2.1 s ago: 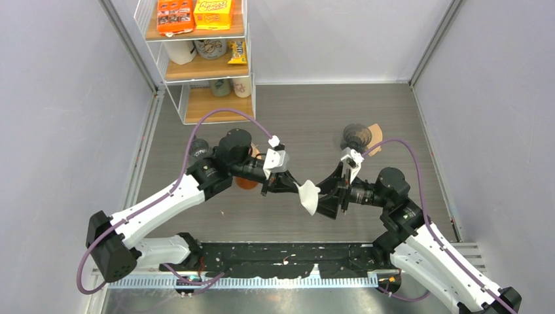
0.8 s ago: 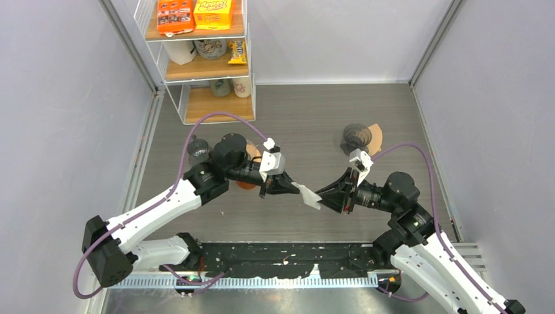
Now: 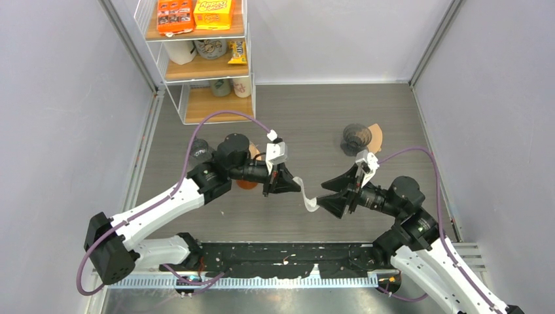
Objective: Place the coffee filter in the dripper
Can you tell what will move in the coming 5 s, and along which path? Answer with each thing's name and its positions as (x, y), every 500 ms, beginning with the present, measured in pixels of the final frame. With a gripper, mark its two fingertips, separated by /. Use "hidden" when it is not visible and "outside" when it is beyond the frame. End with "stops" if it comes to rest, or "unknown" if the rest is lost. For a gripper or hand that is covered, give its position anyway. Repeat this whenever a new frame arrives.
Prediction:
white paper coffee filter: (306, 196) (309, 187) (309, 185) (309, 184) (310, 182) (311, 185) (313, 185) (315, 181) (321, 167) (326, 160) (326, 159)
robot's left gripper: (301, 188)/(301, 189) (302, 187)/(302, 187) (300, 189)/(300, 189) (300, 189)/(300, 190) (300, 184)/(300, 185) (301, 188)/(301, 188) (302, 189)/(302, 189) (303, 185)/(303, 185) (298, 167)/(305, 189) (284, 141)/(305, 151) (302, 143)/(324, 147)
robot's right gripper: (315, 199)/(321, 184) (319, 198)/(329, 182) (318, 196)/(329, 178) (316, 197)/(326, 178) (315, 201)/(324, 183) (317, 192)/(327, 173) (311, 189)/(317, 176) (314, 186)/(314, 185) (320, 177)/(320, 177) (328, 166)/(329, 166) (326, 166)/(327, 166)

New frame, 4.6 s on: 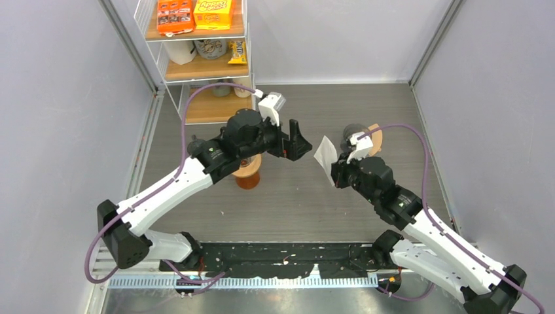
white paper coffee filter: (327, 159) (326, 159) (326, 160) (326, 160) (327, 160) (321, 160) (319, 159) (318, 157) stops
robot's left gripper: (290, 138)/(312, 146) (305, 144)/(327, 147) (308, 145)/(332, 149) (303, 147)/(327, 153) (299, 143)/(323, 148) (306, 147)/(321, 150) (308, 148)/(316, 150) (311, 149)/(312, 149) (309, 151)/(309, 151) (313, 151)/(313, 151) (314, 154)/(315, 154)
robot's right gripper: (328, 166)/(329, 166) (326, 165)/(326, 165) (326, 166)/(327, 166) (328, 163)/(329, 162) (327, 163)/(328, 163) (324, 158)/(325, 158) (328, 155)/(329, 155) (331, 155)/(331, 155) (324, 155)/(330, 154) (319, 149)/(332, 147) (325, 144)/(329, 144)

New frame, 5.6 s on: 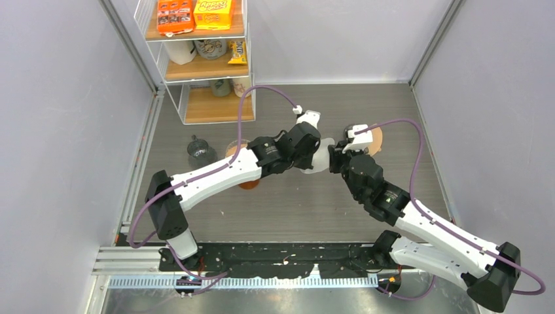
white paper coffee filter: (317, 156) (314, 157) (307, 155) (279, 145) (239, 146) (242, 153) stops
robot's left gripper: (309, 157)/(309, 158) (308, 157)/(308, 157) (302, 155)/(303, 155) (269, 141)/(269, 141) (226, 153)/(227, 153) (238, 160)/(238, 160) (235, 158)/(241, 157) (215, 153)/(237, 150) (215, 140)/(242, 137) (236, 141)/(249, 140) (235, 145)/(242, 145)
robot's right gripper: (331, 146)/(332, 146) (331, 146)/(332, 146) (312, 157)/(333, 147) (331, 159)/(354, 155) (327, 163)/(352, 161) stops

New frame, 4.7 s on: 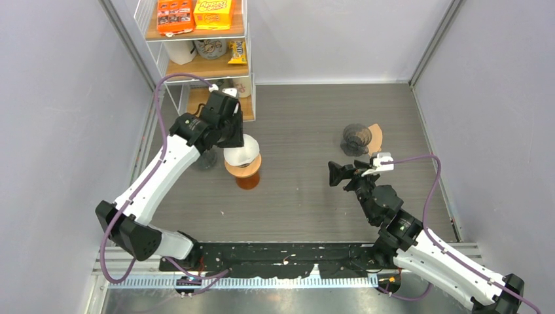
robot's left gripper: (235, 142)/(243, 142) (236, 149)/(243, 149) (238, 153)/(244, 153) (239, 156)/(245, 156) (239, 154)/(245, 154) (234, 147)/(249, 147) (208, 138)/(235, 137) (180, 166)/(205, 153) (178, 180)/(197, 163) stops
robot's right gripper: (330, 162)/(354, 160) (330, 163)/(355, 161) (330, 163)/(355, 161) (330, 162)/(355, 161) (330, 162)/(355, 161) (330, 163)/(355, 161) (329, 163)/(354, 162) (332, 162)/(357, 162) (340, 145)/(366, 150) (361, 119)/(387, 126) (359, 122)/(378, 108)

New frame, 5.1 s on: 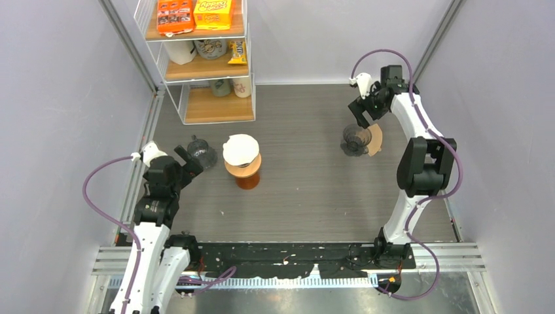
smoky grey plastic dripper: (356, 140) (356, 140) (354, 139) (350, 137) (347, 134) (346, 148) (344, 158) (343, 167) stops
robot's left gripper: (176, 176)/(196, 160) (176, 176)/(196, 160) (176, 176)/(196, 160) (174, 177)/(194, 161) (167, 169)/(188, 153) (215, 154)/(237, 161) (294, 157)/(313, 175) (316, 161)/(333, 176) (322, 165)/(335, 178) stops
robot's right gripper: (360, 124)/(377, 109) (356, 132)/(367, 121) (357, 130)/(362, 124) (356, 125)/(357, 124) (358, 132)/(360, 132) (359, 151)/(360, 152) (357, 163)/(358, 164) (354, 171)/(355, 172) stops

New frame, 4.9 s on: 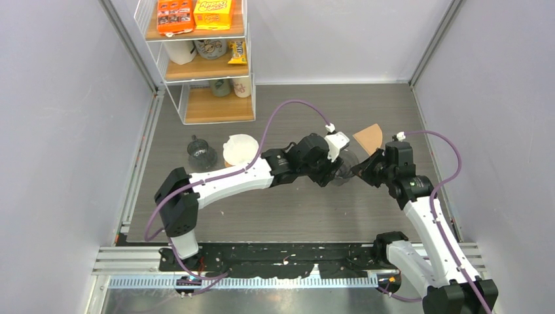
smoky grey plastic dripper: (343, 167) (343, 166) (337, 160) (331, 147) (293, 114) (227, 95) (206, 120) (195, 138) stops
robot's left gripper: (324, 166)/(333, 176) (326, 168)/(330, 173) (325, 167)/(326, 168) (320, 160)/(322, 161) (293, 120)/(296, 121) (206, 117)/(209, 117) (191, 145)/(194, 144) (197, 150)/(200, 149) stops
robot's right gripper: (352, 170)/(354, 171) (352, 168)/(353, 169) (345, 164)/(355, 172) (363, 151)/(381, 166) (375, 157)/(396, 173) (371, 160)/(393, 174) (371, 161)/(394, 174) stops

